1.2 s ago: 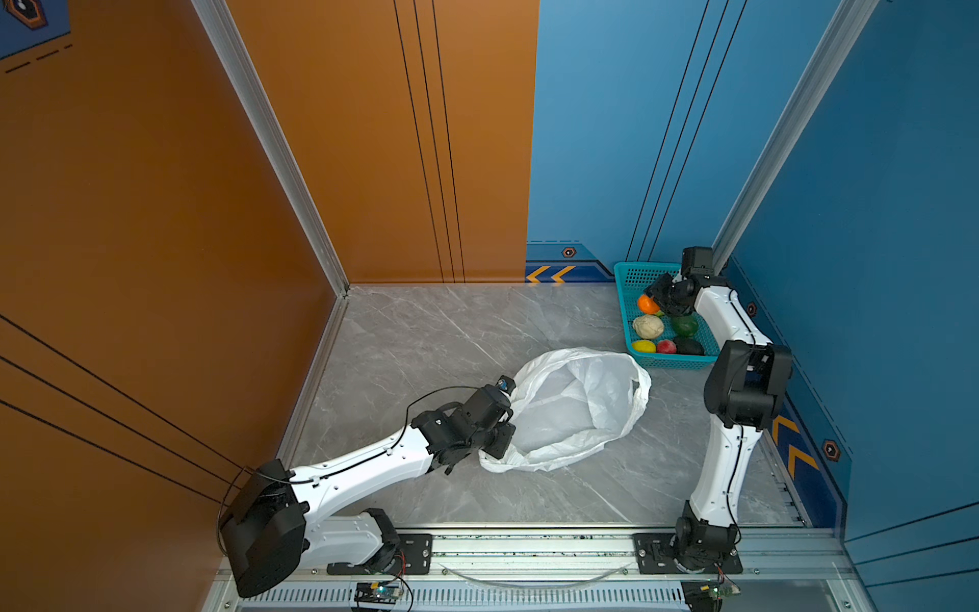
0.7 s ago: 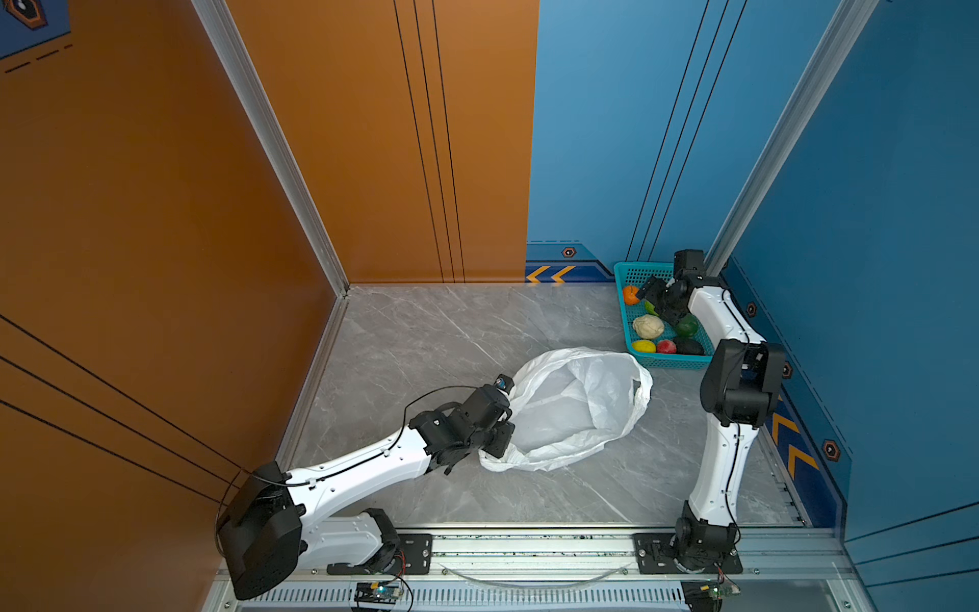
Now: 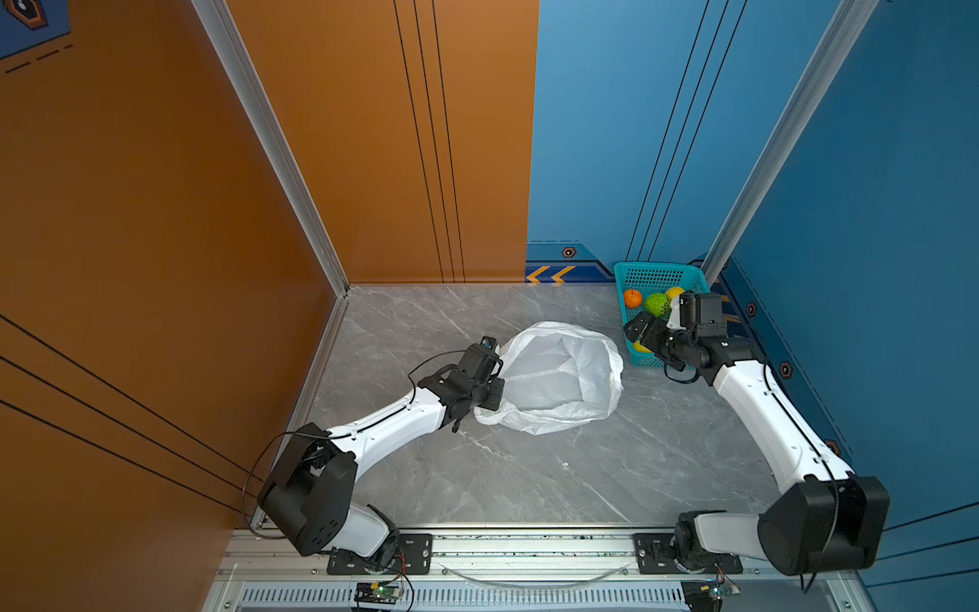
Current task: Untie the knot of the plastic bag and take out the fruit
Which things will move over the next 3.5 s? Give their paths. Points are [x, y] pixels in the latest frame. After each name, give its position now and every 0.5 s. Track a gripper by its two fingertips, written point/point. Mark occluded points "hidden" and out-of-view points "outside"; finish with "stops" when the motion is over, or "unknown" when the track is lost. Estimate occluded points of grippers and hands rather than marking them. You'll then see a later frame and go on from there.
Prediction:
white plastic bag: [554, 378] [557, 340] [563, 327] stops
robot's left gripper: [494, 383]/[494, 383] [498, 346]/[498, 346] [487, 333]/[520, 341] [474, 342]/[508, 354] [416, 371]/[456, 378] [384, 371]/[423, 370] stops
robot's right gripper: [626, 327]/[657, 347] [620, 372]/[652, 391] [621, 374]/[654, 394] [628, 374]/[665, 390] [637, 364]/[679, 369] [642, 363]/[680, 368] [638, 364]/[674, 369] [630, 365]/[667, 368]

